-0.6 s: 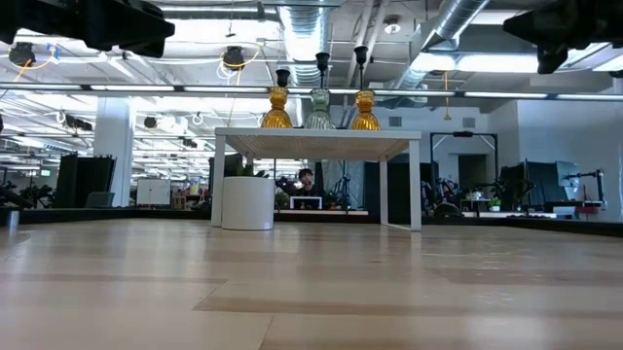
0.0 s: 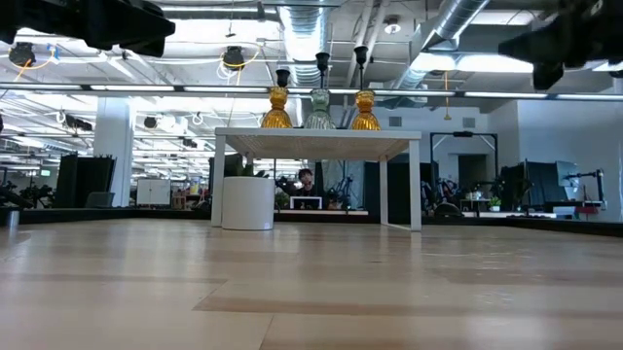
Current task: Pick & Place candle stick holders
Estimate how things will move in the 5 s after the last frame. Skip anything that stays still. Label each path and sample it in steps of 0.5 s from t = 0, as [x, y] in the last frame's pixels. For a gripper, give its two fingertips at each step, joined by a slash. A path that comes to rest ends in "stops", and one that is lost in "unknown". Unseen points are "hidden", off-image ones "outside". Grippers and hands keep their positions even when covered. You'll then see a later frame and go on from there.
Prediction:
robot's left gripper: [171, 22]/[170, 22] [171, 20]/[171, 20] [172, 18]/[171, 17] [172, 18]/[171, 17] outside outside outside [124, 44]/[124, 44] [129, 101]/[128, 100] [124, 128]/[122, 127] [120, 146]/[118, 146]
robot's right gripper: [499, 48]/[499, 48] [491, 84]/[491, 84] [490, 97]/[490, 97] stops

